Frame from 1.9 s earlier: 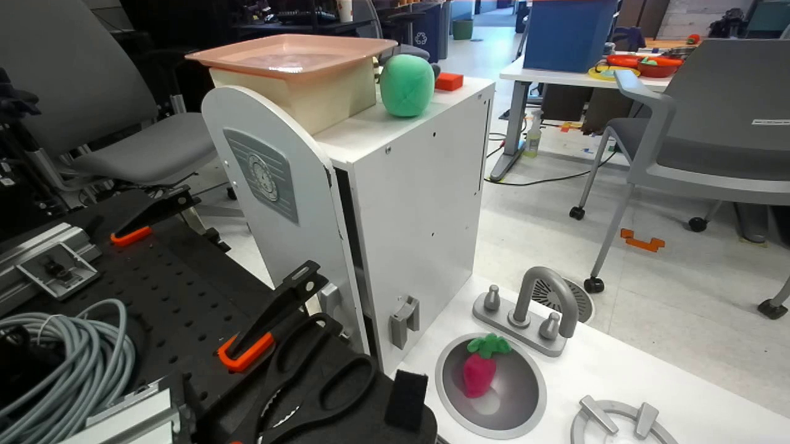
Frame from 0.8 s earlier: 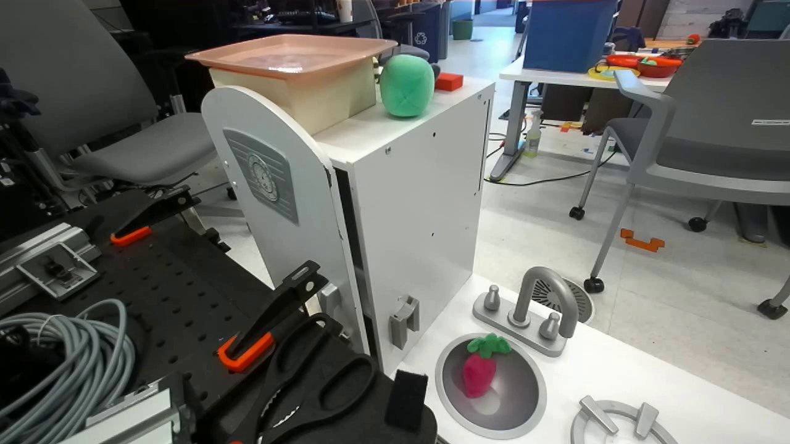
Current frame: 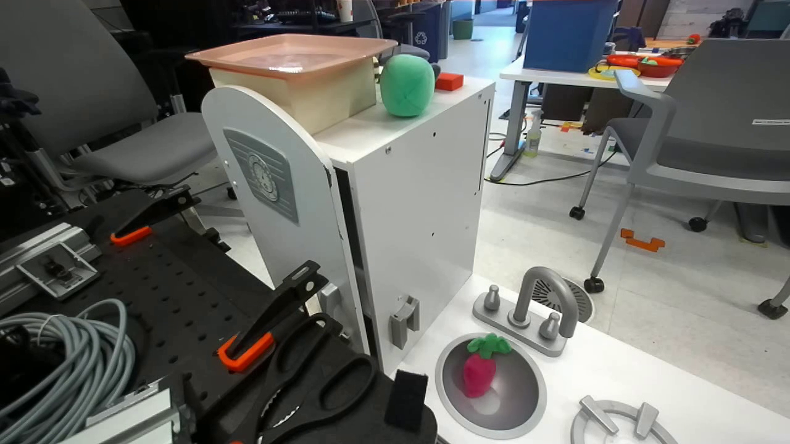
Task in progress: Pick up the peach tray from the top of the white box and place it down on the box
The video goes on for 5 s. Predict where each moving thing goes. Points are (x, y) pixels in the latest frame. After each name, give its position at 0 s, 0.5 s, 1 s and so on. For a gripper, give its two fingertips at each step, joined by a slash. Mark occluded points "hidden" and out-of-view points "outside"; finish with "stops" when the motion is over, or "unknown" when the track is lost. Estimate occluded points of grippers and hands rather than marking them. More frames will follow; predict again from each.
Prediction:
robot gripper: outside outside outside (397, 21)/(331, 0) (386, 48)/(316, 4) (388, 63)/(315, 20) (384, 72)/(310, 29) (373, 73)/(297, 29) (370, 75)/(294, 27) (376, 74)/(301, 21) (385, 70)/(310, 16)

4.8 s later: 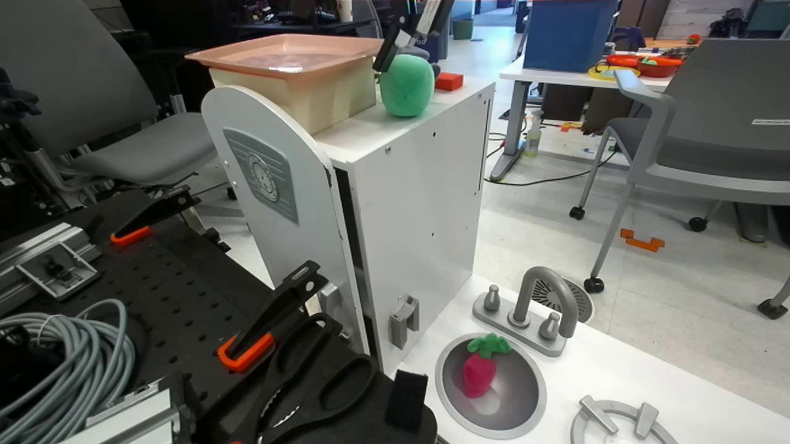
peach tray: (291, 53) (291, 53) (291, 53) (291, 53) (291, 53) (283, 56) (278, 58) (285, 51) (286, 39) (283, 25) (283, 29)
robot gripper: (379, 70)/(305, 16) (395, 70)/(318, 15) (389, 82)/(312, 24) (390, 89)/(314, 30) (380, 92)/(328, 47) (370, 85)/(344, 60) (368, 75)/(353, 59) (374, 60)/(359, 44) (378, 44)/(363, 28) outside outside

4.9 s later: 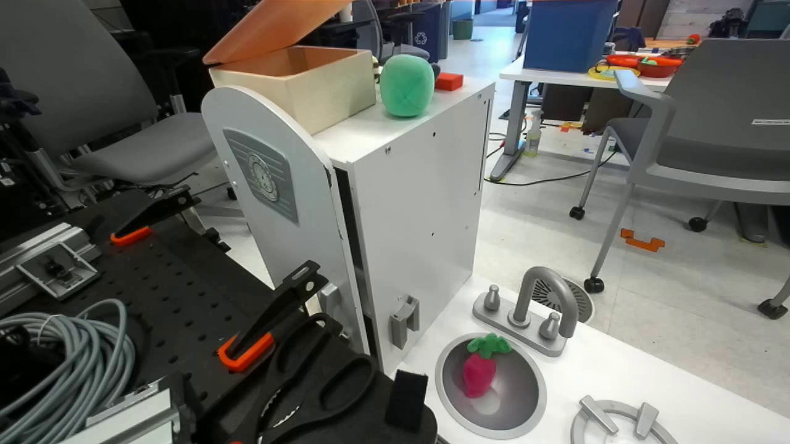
peach tray: (280, 22) (291, 49) stops
robot gripper: outside outside outside outside outside outside (396, 22)/(336, 0) (394, 43)/(329, 0) (390, 51)/(324, 0) (385, 51)/(321, 0) (376, 51)/(312, 0)

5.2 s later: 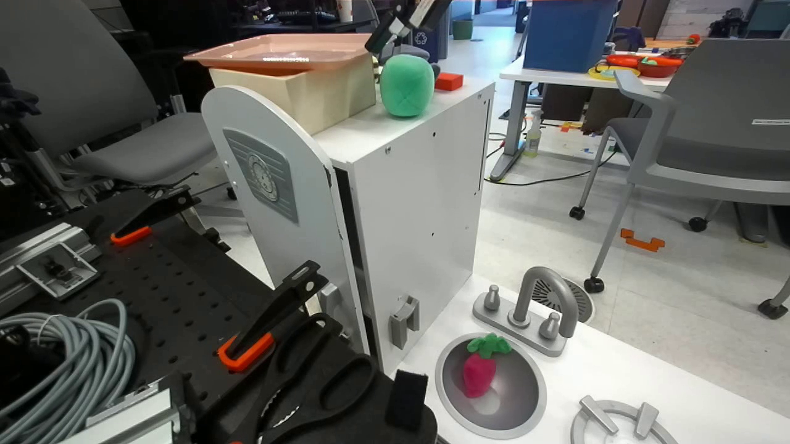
robot gripper: (372, 51)/(309, 0) (366, 60)/(302, 4) (362, 69)/(297, 9) (372, 76)/(306, 17) (364, 71)/(316, 29) (354, 65)/(327, 41) (347, 62)/(337, 51) (360, 70)/(334, 46) (381, 79)/(320, 24) (381, 77)/(309, 17) (377, 74)/(304, 15)

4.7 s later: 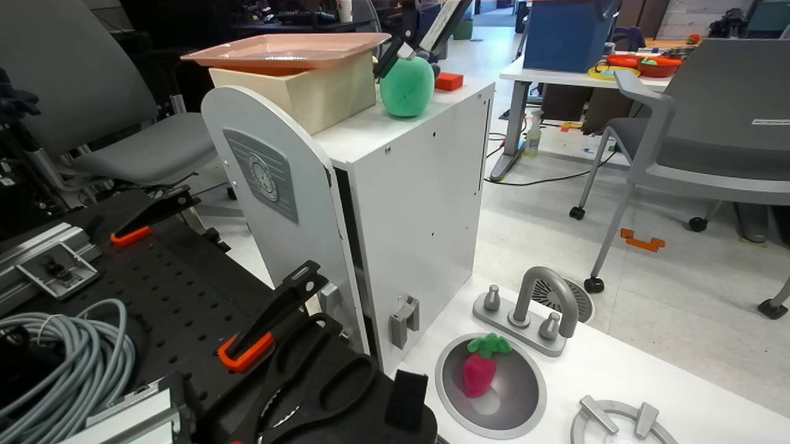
peach tray: (288, 51) (288, 51) (288, 51) (288, 51) (284, 50) (278, 49) (273, 47) (274, 46) (278, 41) (286, 33) (293, 22)
robot gripper: (378, 75)/(305, 16) (377, 74)/(304, 15) (368, 78)/(300, 18) (360, 83)/(296, 22) (349, 76)/(301, 24) (337, 58)/(314, 26) (330, 47)/(323, 29) (331, 43)/(325, 28) (332, 35)/(326, 22) (335, 21)/(330, 11) (345, 3)/(340, 0)

